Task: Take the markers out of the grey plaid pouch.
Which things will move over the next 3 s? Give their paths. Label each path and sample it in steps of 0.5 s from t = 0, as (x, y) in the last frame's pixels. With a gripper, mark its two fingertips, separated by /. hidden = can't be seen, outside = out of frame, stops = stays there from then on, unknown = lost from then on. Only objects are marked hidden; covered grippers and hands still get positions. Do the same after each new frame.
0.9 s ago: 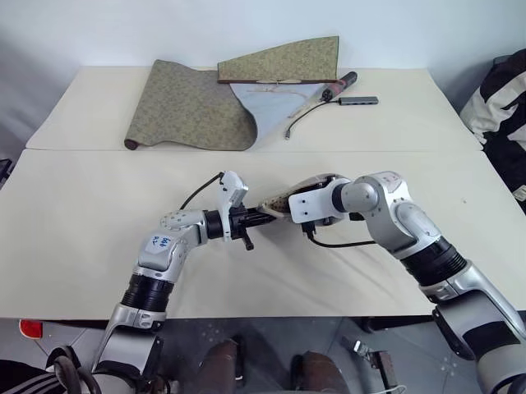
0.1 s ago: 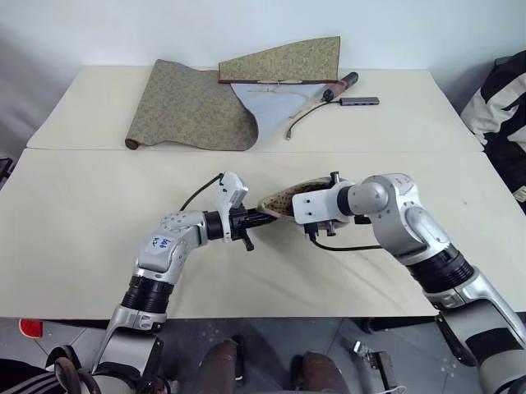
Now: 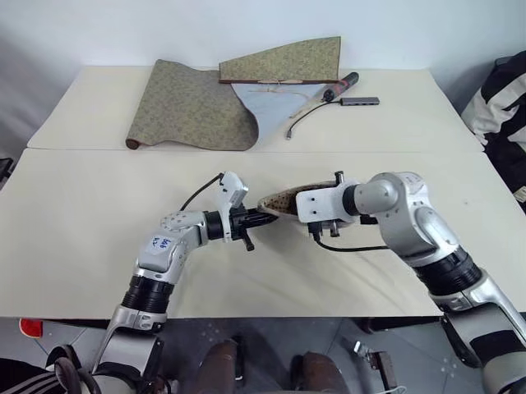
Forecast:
grey plaid pouch: (310, 204) (310, 201) (311, 197) (290, 177) (238, 144) (199, 165) (183, 186)
pale green marker: hidden hidden hidden (327, 196) (346, 211) (335, 205) (325, 207)
left gripper: (278, 218)/(276, 214) (278, 214)/(275, 210) (278, 209)/(275, 205) (257, 191)/(253, 188) (214, 164)/(210, 162) (186, 188)/(184, 188) (176, 208)/(173, 209)
right gripper: (294, 213)/(294, 202) (304, 207)/(304, 199) (313, 201)/(313, 196) (330, 201)/(331, 195) (349, 216)/(353, 208) (334, 212)/(339, 204) (323, 215)/(330, 208)

